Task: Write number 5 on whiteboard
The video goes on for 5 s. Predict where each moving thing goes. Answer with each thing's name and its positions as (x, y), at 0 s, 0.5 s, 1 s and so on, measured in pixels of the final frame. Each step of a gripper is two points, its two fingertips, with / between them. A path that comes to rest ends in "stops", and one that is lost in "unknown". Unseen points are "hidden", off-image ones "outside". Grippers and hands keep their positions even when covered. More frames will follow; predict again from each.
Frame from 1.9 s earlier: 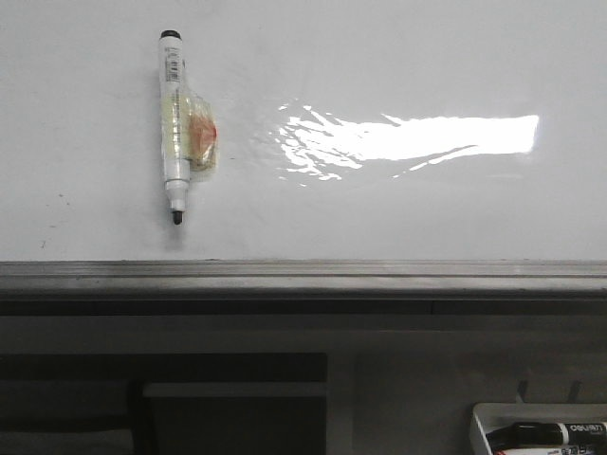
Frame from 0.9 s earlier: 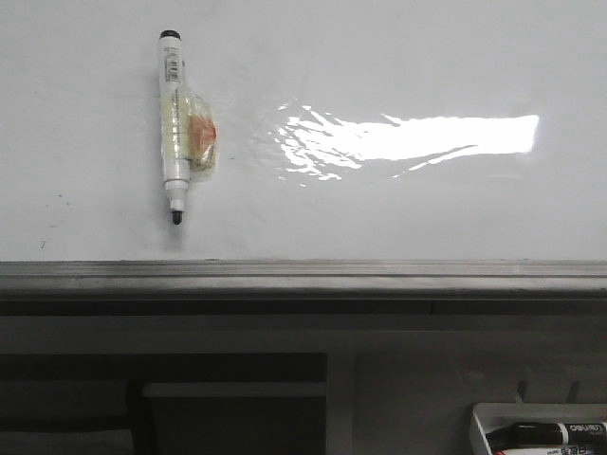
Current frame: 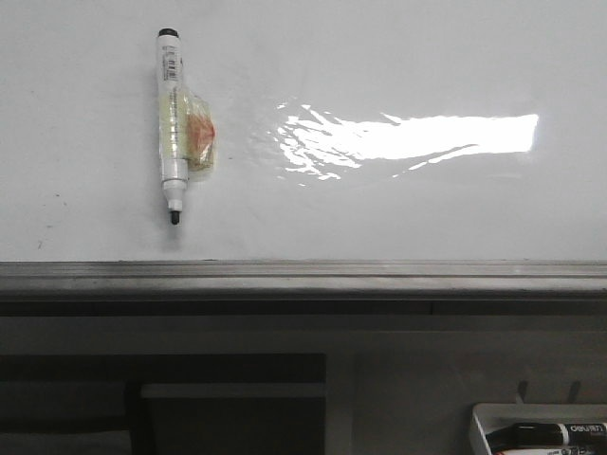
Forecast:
white marker with taped red magnet: (177, 127) (177, 127) (177, 127) (177, 127) (177, 127) (190, 151) (248, 213) (320, 237) (348, 145) (345, 138) (339, 140)
left gripper: outside outside (38, 130)/(0, 152) (155, 156)/(96, 179) (215, 157)/(160, 176) (214, 198)/(171, 206) (219, 297)/(199, 258) (247, 325)/(244, 246) (287, 239)/(280, 161) (289, 230)/(283, 151) (281, 237)/(276, 156)
right gripper: outside outside outside outside outside outside outside outside (407, 165)/(396, 62) (340, 162)/(347, 96) (303, 144)/(331, 116)

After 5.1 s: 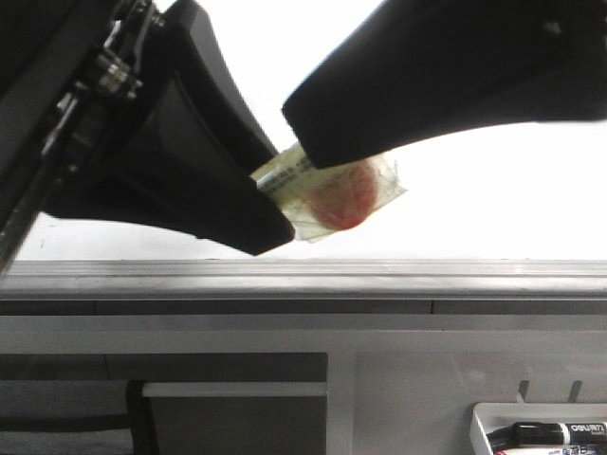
white marker with taped red magnet: (338, 142) (334, 150) (368, 99) (366, 16) (342, 0) hidden (531, 5) hidden (429, 8) (332, 41) (359, 46)
left gripper: (279, 241)/(273, 159) (276, 253)/(269, 169) (150, 17)/(133, 0) outside outside outside outside outside outside outside outside
right gripper: (300, 138)/(332, 118) (297, 142)/(330, 123) (352, 59)/(389, 57) outside outside outside outside outside outside (306, 16)/(352, 13) (334, 22)/(380, 21)

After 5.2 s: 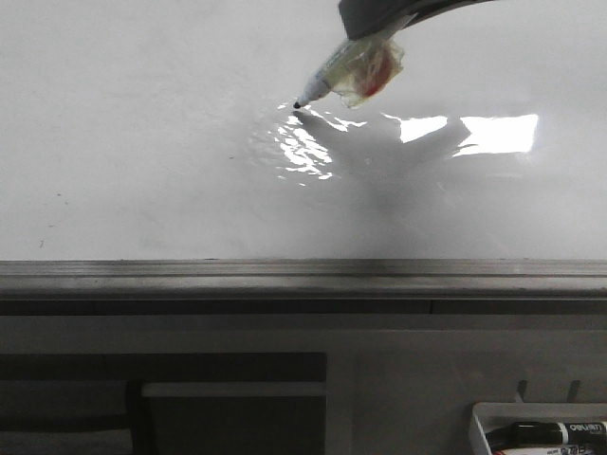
white marker with taped red magnet: (370, 47) (379, 58) (390, 82) (400, 115) (403, 122) (392, 90) (381, 57) (396, 41) (427, 34) (473, 25) (424, 8)
right gripper: (345, 24)/(391, 24) (355, 35)/(400, 34) (366, 57)/(411, 57) (376, 88)/(424, 88) (378, 95)/(427, 94) (367, 63)/(414, 63) (356, 32)/(402, 31) (372, 15)/(416, 16) (406, 8)/(446, 11) (452, 2)/(491, 4) outside

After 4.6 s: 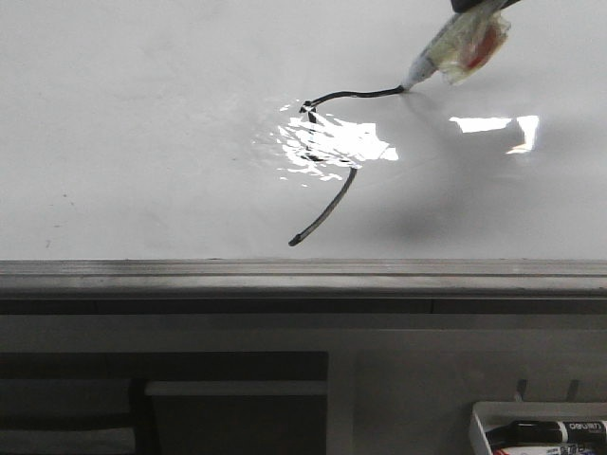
white marker with taped red magnet: (475, 25) (411, 4) (315, 0) (199, 0) (168, 0) (166, 0) (157, 0) (152, 0) (159, 0) (218, 40) (220, 40)
left gripper: outside outside outside (9, 24)/(90, 5) (97, 44)/(105, 5) (112, 61)/(105, 9) (117, 86)/(101, 13) (113, 99)/(95, 19) (122, 91)/(106, 14) (188, 157)/(156, 62) (214, 129)/(175, 75)

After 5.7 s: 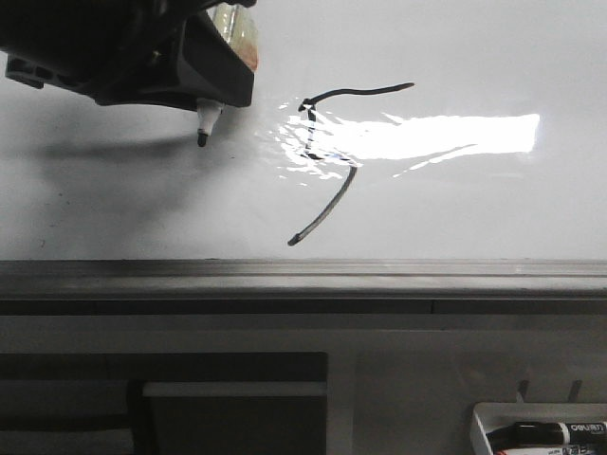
white marker with taped red magnet: (222, 41) (232, 58) (242, 75) (249, 79) (245, 91) stops
left gripper: (250, 90)/(201, 95) (259, 107)/(211, 113) (268, 124)/(221, 131) (284, 122)/(226, 133) (286, 30)/(184, 74) outside outside outside outside outside outside

